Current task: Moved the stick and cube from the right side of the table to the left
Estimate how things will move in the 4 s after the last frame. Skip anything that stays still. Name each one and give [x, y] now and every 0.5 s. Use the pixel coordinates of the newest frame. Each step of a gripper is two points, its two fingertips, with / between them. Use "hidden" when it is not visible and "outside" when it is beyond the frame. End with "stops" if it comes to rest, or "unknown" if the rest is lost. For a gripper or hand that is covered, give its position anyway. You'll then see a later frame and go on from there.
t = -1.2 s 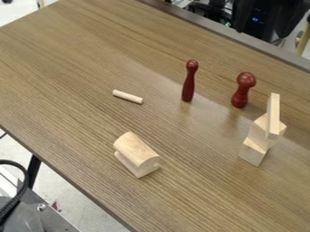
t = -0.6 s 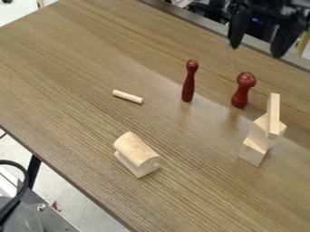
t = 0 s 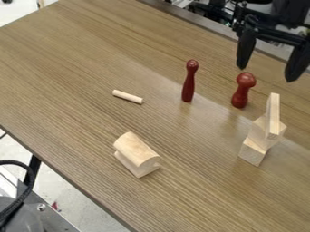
flat wooden stick: [273, 116] [273, 116] [273, 116] [273, 116] [274, 116] [274, 116] [261, 113] [216, 102] [175, 96]
wooden cube: [266, 131] [266, 131] [266, 131] [266, 131] [267, 131] [267, 131] [254, 130] [211, 121] [173, 112]
black robot gripper: [241, 69]/[289, 81] [256, 83]/[305, 96] [253, 99]/[301, 112] [250, 116]/[297, 129] [249, 129]/[290, 140] [249, 134]/[287, 144] [235, 132]/[273, 141] [194, 125]/[231, 129] [157, 118]/[193, 119]

